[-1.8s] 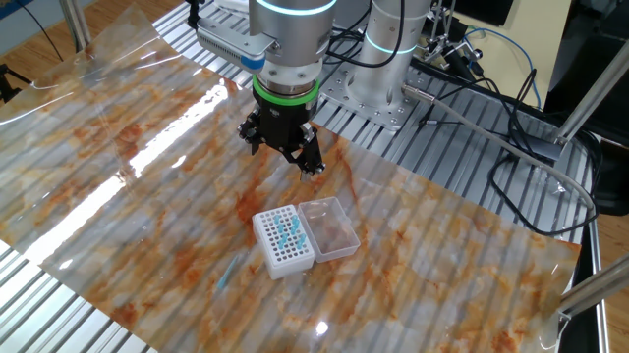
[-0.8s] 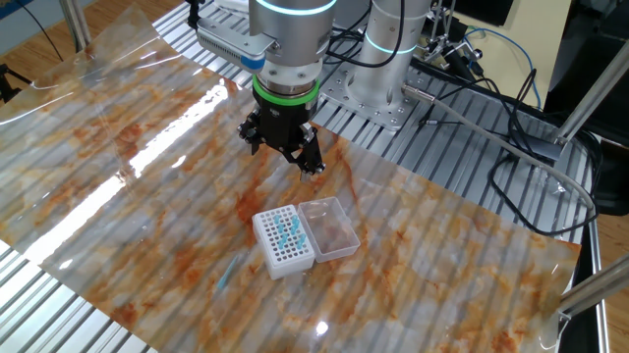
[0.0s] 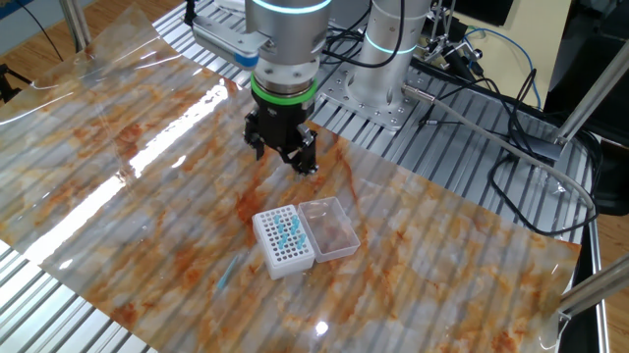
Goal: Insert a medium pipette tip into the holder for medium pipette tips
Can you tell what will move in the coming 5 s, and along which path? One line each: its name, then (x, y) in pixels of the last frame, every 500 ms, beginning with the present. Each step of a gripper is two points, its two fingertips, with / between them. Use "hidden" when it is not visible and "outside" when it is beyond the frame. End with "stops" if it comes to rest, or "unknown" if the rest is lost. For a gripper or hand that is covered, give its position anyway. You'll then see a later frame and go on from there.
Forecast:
gripper: (298, 179)/(262, 157) (286, 175)/(274, 167) (280, 171)/(280, 171) (280, 176)/(280, 176) (280, 182)/(280, 182) (273, 192)/(273, 192) (266, 204)/(266, 204) (257, 214)/(257, 214) (251, 223)/(251, 223) (247, 229)/(247, 229) (243, 234)/(243, 234)

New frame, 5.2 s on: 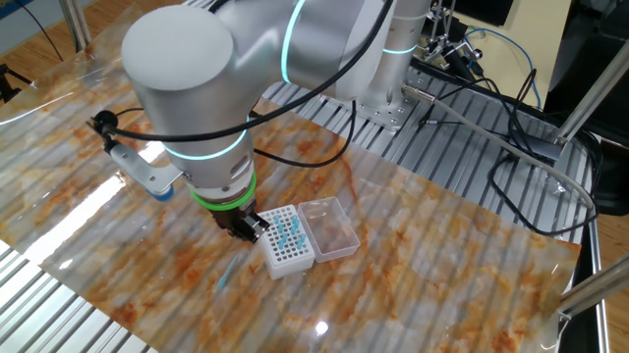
gripper: (242, 235)/(242, 235) (242, 235)/(242, 235) (242, 235)/(242, 235) (242, 235)/(242, 235) (242, 235)/(242, 235) (241, 235)/(241, 235) (246, 251)/(238, 245) (242, 258)/(233, 252) (236, 266)/(228, 259) (231, 275)/(222, 269) (229, 281)/(220, 274)

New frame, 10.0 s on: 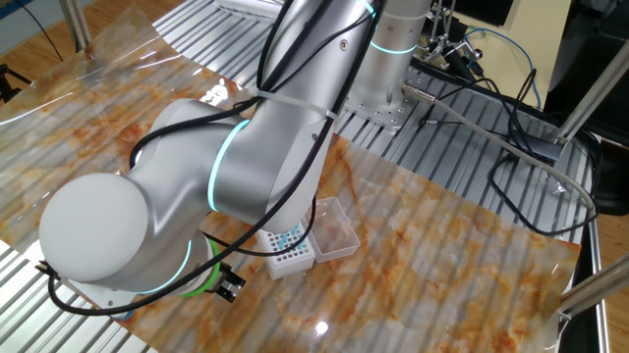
gripper: (228, 279)/(225, 277) (227, 278)/(225, 276) (230, 273)/(227, 272) (234, 267)/(231, 265) (241, 255)/(239, 253) (243, 247)/(241, 245) (248, 241)/(245, 238) (249, 239)/(246, 237) (250, 236)/(248, 234) stops

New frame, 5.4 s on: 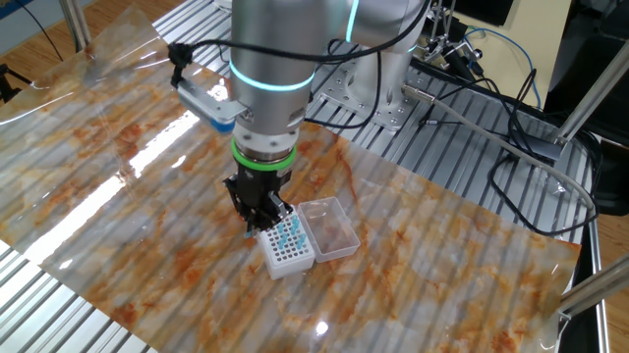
gripper: (255, 233)/(253, 231) (255, 235)/(252, 233) (255, 234)/(253, 232) (256, 234)/(254, 232) (258, 233)/(255, 231) (258, 233)/(255, 231) (258, 234)/(255, 232) (259, 233)/(257, 231) (261, 231)/(258, 229) (263, 231)/(260, 229) (268, 229)/(265, 227)

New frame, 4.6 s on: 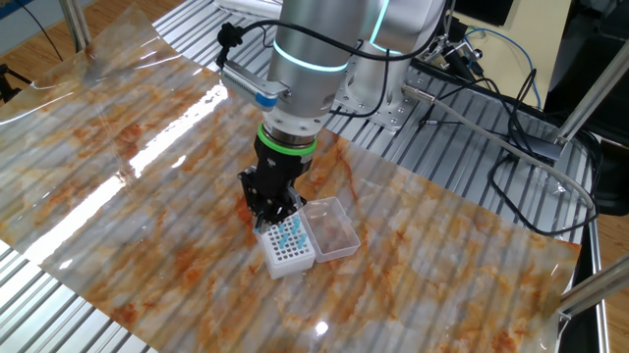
gripper: (263, 231)/(260, 229) (268, 229)/(265, 227) (270, 228)/(267, 227) (271, 228)/(268, 226) (272, 226)/(270, 224) (277, 227)/(269, 221) stops

